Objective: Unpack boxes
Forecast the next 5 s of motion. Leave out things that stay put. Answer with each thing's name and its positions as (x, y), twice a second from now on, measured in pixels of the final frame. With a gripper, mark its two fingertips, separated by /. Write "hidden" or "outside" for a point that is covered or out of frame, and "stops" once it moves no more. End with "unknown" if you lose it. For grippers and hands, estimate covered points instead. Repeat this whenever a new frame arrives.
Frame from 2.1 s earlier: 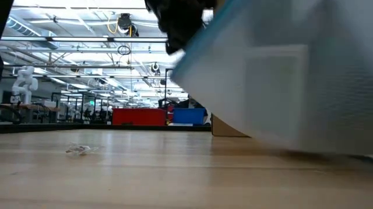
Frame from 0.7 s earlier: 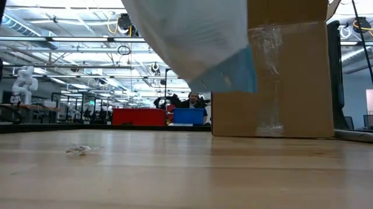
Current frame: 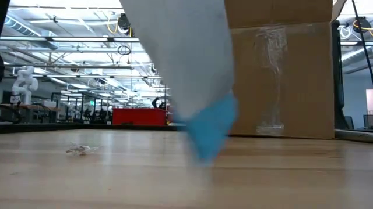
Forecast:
white mesh zipper pouch with blue trim: (178, 38) (175, 52) (146, 51) (137, 46) (149, 46) (149, 45) (149, 44) (135, 42) (114, 41) (114, 38) (113, 34)

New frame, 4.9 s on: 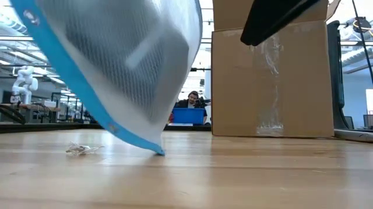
white mesh zipper pouch with blue trim: (114, 32) (111, 44) (105, 44) (105, 44) (104, 44) (131, 32) (136, 33) (142, 34) (145, 36) (140, 41) (130, 41)
crumpled clear tape scrap: (81, 150) (82, 145) (81, 148) (80, 149) (79, 150) (99, 153) (99, 154) (100, 155) (101, 156) hidden hidden

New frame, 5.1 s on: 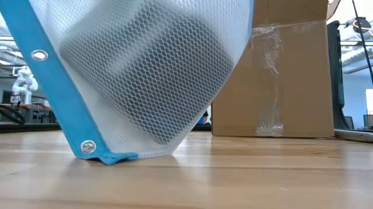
white mesh zipper pouch with blue trim: (128, 41) (130, 41) (131, 41) (132, 39) (134, 38) (134, 38) (134, 38) (140, 38) (151, 38) (147, 38) (147, 38)

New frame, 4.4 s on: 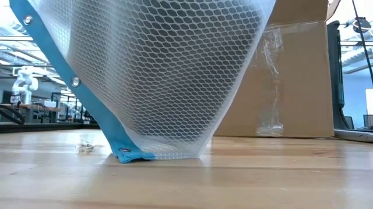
white mesh zipper pouch with blue trim: (147, 38) (147, 38) (147, 38) (137, 38) (113, 40) (87, 43) (79, 44) (79, 44) (79, 44) (78, 44) (73, 44)

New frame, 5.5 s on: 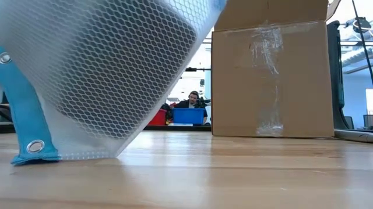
white mesh zipper pouch with blue trim: (76, 44) (84, 40) (92, 21) (109, 7) (134, 8) (147, 9) (133, 21) (116, 40) (109, 54) (99, 58) (89, 61)
crumpled clear tape scrap: hidden (79, 148) (79, 148) (86, 148) (101, 148) (107, 148) (97, 144) hidden hidden hidden hidden

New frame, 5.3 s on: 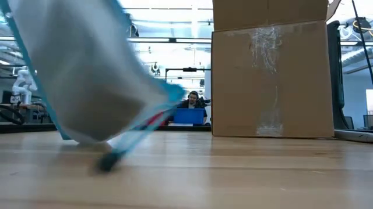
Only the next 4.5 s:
white mesh zipper pouch with blue trim: (82, 64) (79, 94) (67, 127) (67, 127) (69, 130) (81, 127) (91, 125) stops
left gripper: outside outside outside (49, 75)/(13, 58) (29, 135)/(17, 127) (86, 128)/(78, 123) (119, 123)/(115, 121) (133, 102)/(131, 99) outside outside
right gripper: outside outside outside outside (326, 24)/(333, 29) (323, 21)/(330, 25) (332, 10)/(341, 15) (326, 3)/(333, 8) outside outside

